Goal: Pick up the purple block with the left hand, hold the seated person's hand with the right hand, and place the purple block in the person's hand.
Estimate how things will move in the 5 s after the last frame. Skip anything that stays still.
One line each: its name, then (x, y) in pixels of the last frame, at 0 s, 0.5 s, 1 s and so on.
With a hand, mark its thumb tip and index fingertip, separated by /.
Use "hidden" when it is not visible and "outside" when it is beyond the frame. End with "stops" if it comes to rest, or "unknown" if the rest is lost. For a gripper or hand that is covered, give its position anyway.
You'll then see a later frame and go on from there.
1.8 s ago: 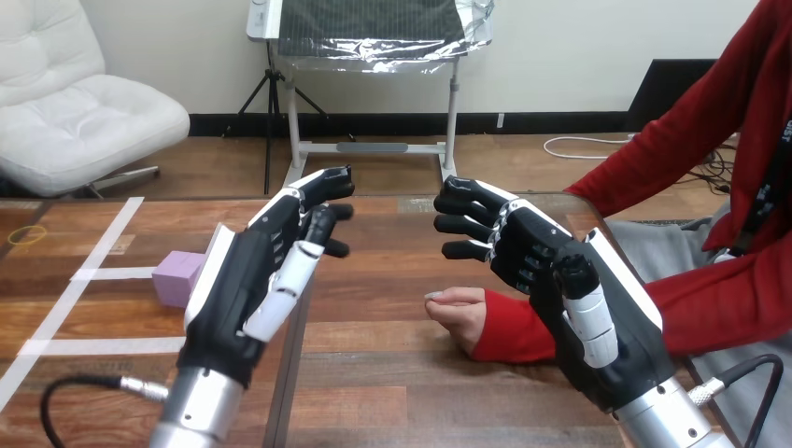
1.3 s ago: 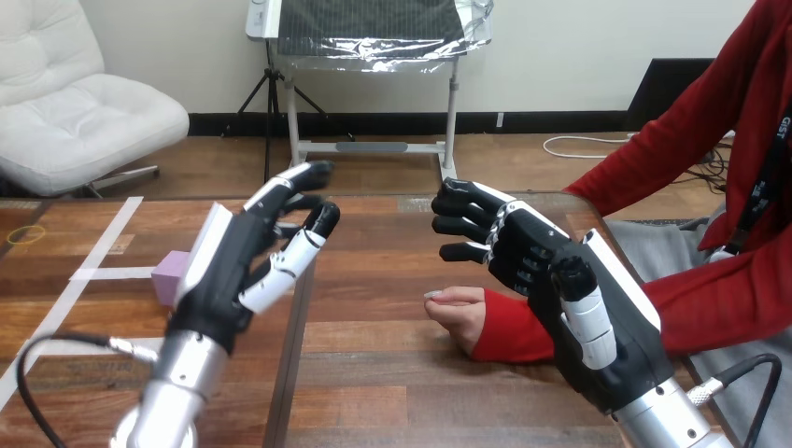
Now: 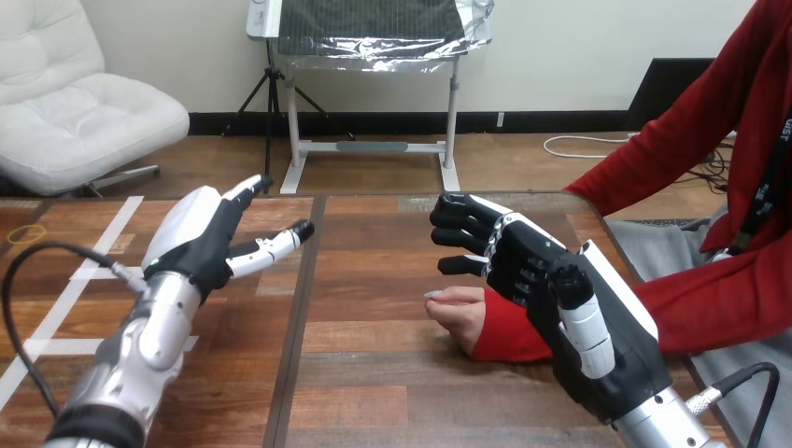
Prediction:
left robot hand: (311, 225)/(271, 181) (304, 237)/(264, 197) (282, 235)/(236, 195) (260, 233)/(208, 194) (241, 227)/(189, 183) (237, 233)/(181, 189) (241, 241)/(186, 200) (246, 247)/(192, 212) (252, 254)/(198, 223) (258, 262)/(204, 234) (260, 268)/(206, 243)
right robot hand: (567, 270)/(432, 215) (567, 271)/(432, 219) (569, 270)/(431, 216) (570, 269)/(431, 213) (575, 269)/(429, 212) (575, 270)/(427, 216) (575, 271)/(426, 218) (577, 271)/(423, 218) (581, 272)/(420, 214) (591, 272)/(421, 211) (602, 274)/(424, 208)

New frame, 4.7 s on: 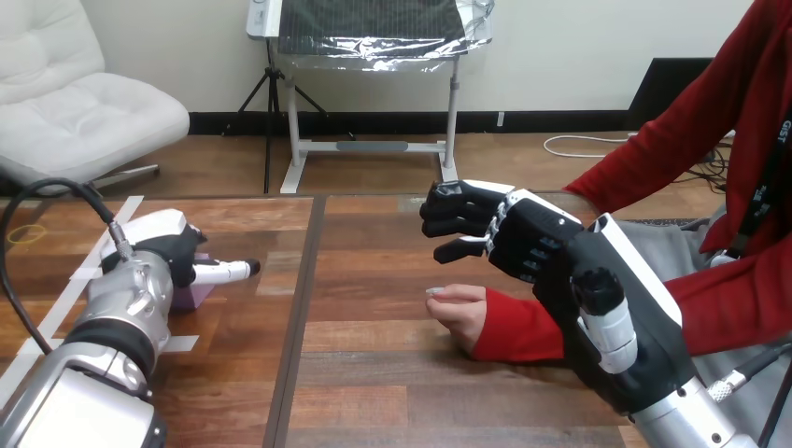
purple block: (183, 280) (183, 280) (185, 284) (187, 291) (191, 302) (196, 316) (198, 321) (201, 327) stops
left robot hand: (260, 266)/(205, 239) (260, 269)/(206, 246) (257, 265)/(206, 250) (253, 256)/(204, 252) (250, 252)/(203, 255) (253, 255)/(206, 257) (256, 259)/(213, 255) (259, 260)/(214, 249) (260, 274)/(210, 243) (255, 289)/(206, 239) (251, 285)/(206, 235)
right robot hand: (595, 272)/(422, 209) (607, 276)/(426, 207) (616, 276)/(429, 204) (625, 275)/(433, 202) (630, 274)/(436, 200) stops

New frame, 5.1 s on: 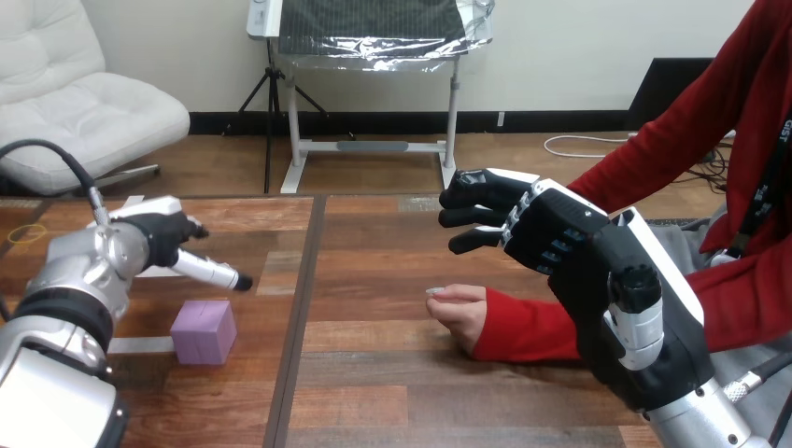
left robot hand: (250, 285)/(207, 234) (260, 255)/(217, 210) (253, 269)/(215, 218) (252, 302)/(219, 239) (246, 321)/(221, 248) (238, 339)/(223, 258) (227, 349)/(225, 264) (220, 356)/(224, 267) (217, 361)/(226, 271) (216, 363)/(226, 275) (218, 364)/(228, 280)

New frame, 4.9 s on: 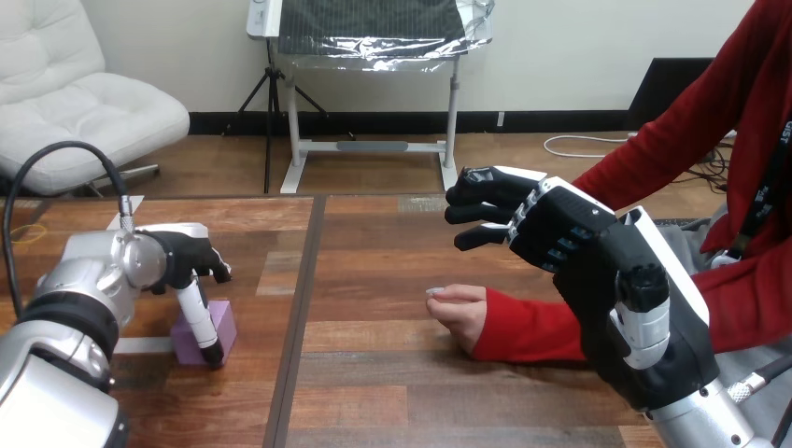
purple block: (203, 332) (203, 332) (203, 332) (203, 332) (203, 332) (201, 332) (200, 332) (198, 330) (195, 331) (199, 327) (219, 301)
left robot hand: (217, 364)/(226, 278) (224, 364)/(234, 286) (226, 371)/(236, 298) (224, 373)/(234, 301) (223, 369)/(233, 301) (221, 369)/(229, 307) (216, 369)/(218, 309) (211, 371)/(209, 307) (209, 372)/(206, 309) (214, 368)/(210, 304) (237, 339)/(228, 276)
right robot hand: (642, 270)/(447, 196) (643, 270)/(447, 195) (643, 270)/(447, 194) (644, 269)/(447, 194) (645, 269)/(448, 194) (645, 269)/(448, 194) (649, 267)/(450, 193) (653, 266)/(452, 192) (653, 266)/(452, 192) (627, 264)/(455, 193) (576, 255)/(485, 184)

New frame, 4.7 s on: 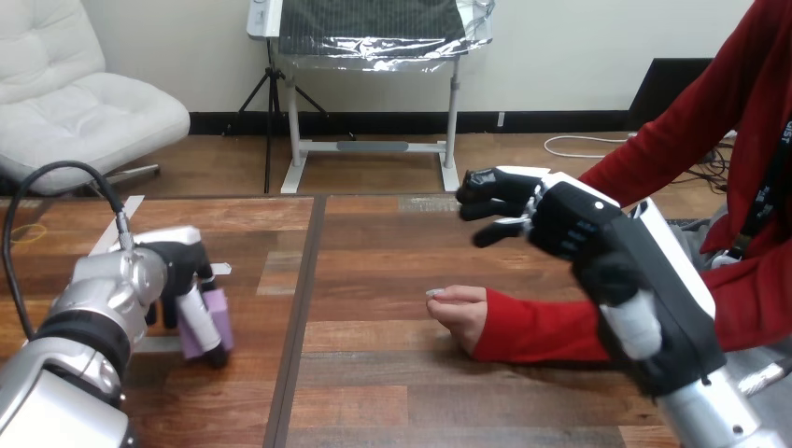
purple block: (203, 323) (229, 286) (241, 266) (254, 247) (263, 229) (269, 215) (276, 212) (276, 217) (279, 216) stops
left robot hand: (220, 364)/(214, 299) (247, 323)/(238, 261) (260, 306)/(250, 241) (272, 289)/(263, 221) (282, 273)/(274, 203) (288, 261)/(280, 187) (293, 259)/(287, 185) (294, 264)/(288, 189) (296, 263)/(289, 189) stops
right robot hand: (600, 262)/(458, 194) (559, 250)/(504, 177) (548, 278)/(520, 191) (537, 306)/(536, 206) (527, 330)/(538, 221) (517, 348)/(520, 239) (509, 386)/(501, 282) (511, 395)/(497, 295) (517, 388)/(499, 298) (525, 374)/(510, 299) (533, 367)/(526, 299)
person's hand: (426, 292)/(434, 306) (426, 292)/(434, 306) (427, 299)/(436, 312) (428, 306)/(438, 318) (429, 311)/(440, 322) (430, 313)/(442, 323) (430, 312)/(441, 322) (430, 311)/(441, 321) (429, 311)/(440, 321) (424, 310)/(436, 320) (431, 307)/(442, 317)

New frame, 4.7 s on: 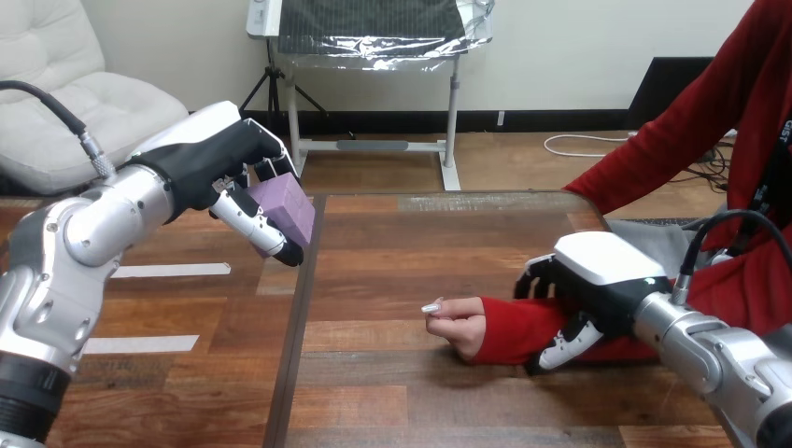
right robot hand: (528, 369)/(516, 299) (536, 366)/(533, 299) (543, 363)/(549, 298) (542, 361)/(555, 298) (541, 362)/(558, 297) (537, 362)/(559, 297) (535, 354)/(558, 289) (533, 346)/(558, 282) (529, 335)/(555, 272) (518, 316)/(544, 251) (507, 296)/(534, 229)
person's hand: (422, 309)/(433, 319) (437, 305)/(448, 315) (452, 301)/(463, 311) (449, 299)/(460, 309) (447, 298)/(458, 309) (445, 291)/(454, 306) (441, 283)/(449, 300) (437, 276)/(444, 295) (433, 262)/(435, 287) (427, 226)/(411, 268) (421, 189)/(387, 249)

